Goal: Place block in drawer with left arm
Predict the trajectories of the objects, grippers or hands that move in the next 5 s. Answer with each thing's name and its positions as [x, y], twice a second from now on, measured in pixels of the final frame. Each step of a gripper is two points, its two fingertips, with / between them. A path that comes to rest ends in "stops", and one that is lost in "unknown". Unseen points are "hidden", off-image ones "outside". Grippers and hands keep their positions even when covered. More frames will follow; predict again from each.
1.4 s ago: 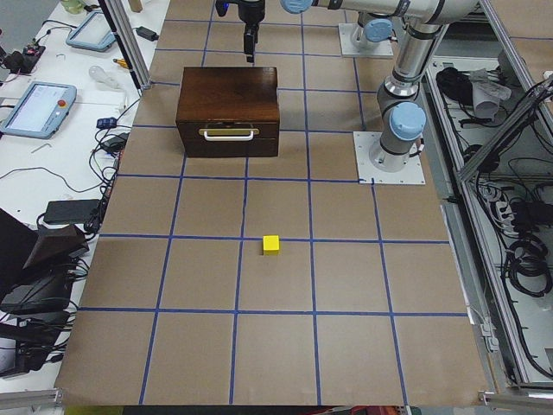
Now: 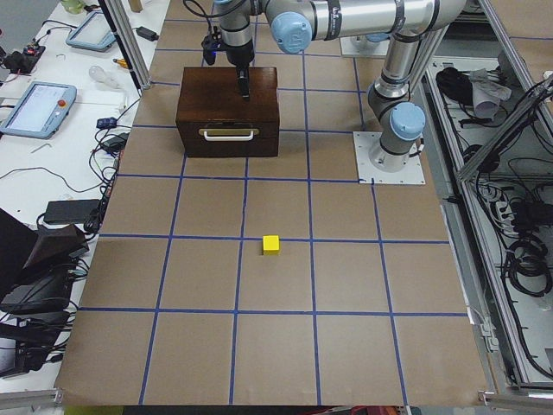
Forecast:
robot's left gripper: [246, 106]/[246, 86] [240, 135]/[240, 113] [235, 153]/[236, 131] [236, 156]/[236, 133] [236, 157]/[236, 135] [236, 159]/[236, 136] [235, 159]/[235, 136] [235, 160]/[235, 138] [235, 161]/[235, 139] [233, 164]/[233, 142] [233, 169]/[233, 147]

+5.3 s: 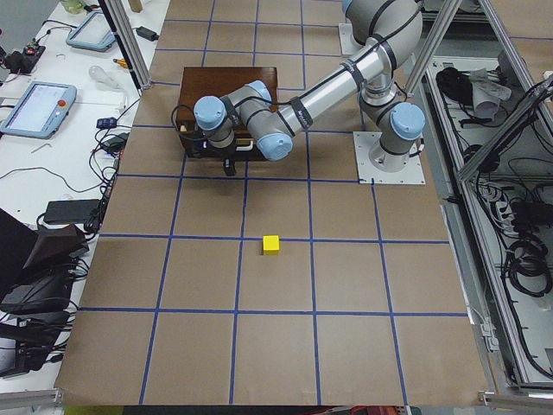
robot's left gripper: [233, 172]/[232, 150] [234, 177]/[232, 154] [235, 182]/[233, 158] [236, 187]/[233, 163] [237, 189]/[233, 166] [235, 185]/[231, 161] [239, 187]/[240, 162] [258, 213]/[268, 188] [265, 238]/[285, 220] [264, 246]/[288, 237] [261, 245]/[286, 239]

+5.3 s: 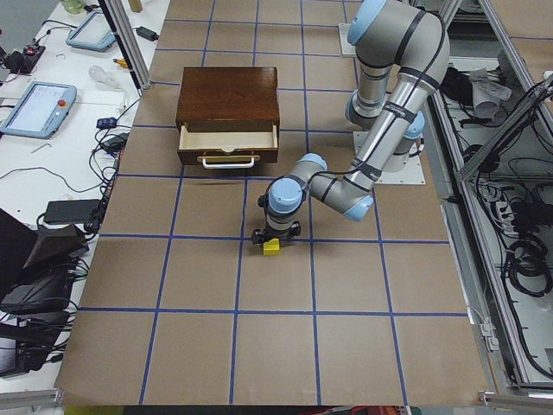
yellow block: [271, 245] [271, 245] [271, 245] [271, 245] [271, 245] [272, 245] [273, 246] [273, 246] [270, 236] [259, 202] [248, 168]
robot's left gripper: [261, 245]/[286, 240] [261, 249]/[286, 244] [261, 251]/[285, 245] [260, 249]/[285, 245] [260, 249]/[285, 244] [260, 250]/[285, 244] [261, 249]/[283, 245] [264, 249]/[279, 247] [263, 246]/[278, 244] [256, 224]/[272, 223] [242, 180]/[259, 179]

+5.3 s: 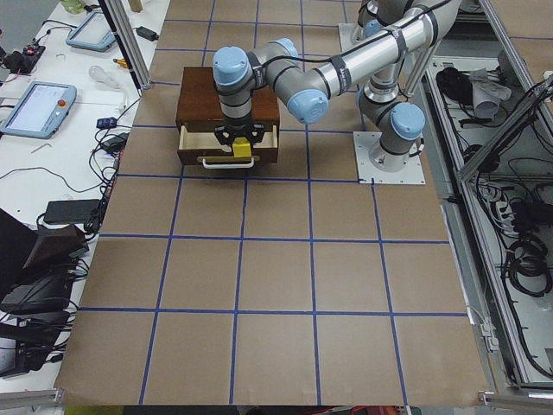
yellow block: [241, 147] [236, 139] [230, 134] [226, 135] [226, 137] [226, 139] stops
robot's left gripper: [236, 154]/[252, 153] [229, 136]/[245, 134] [226, 139]/[241, 138] [222, 138]/[236, 138] [220, 141]/[235, 140] [221, 143]/[235, 142] [217, 143]/[237, 143] [215, 132]/[241, 131] [225, 106]/[252, 100] [238, 83]/[260, 71] [248, 74]/[260, 57]

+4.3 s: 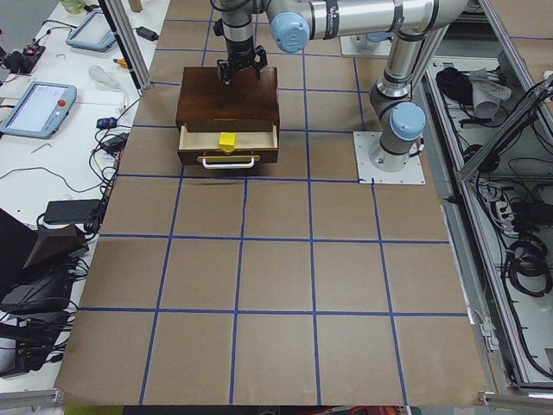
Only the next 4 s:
robot's left gripper: [233, 89]/[257, 80] [245, 76]/[262, 61] [248, 73]/[256, 55] [244, 71]/[248, 54] stops

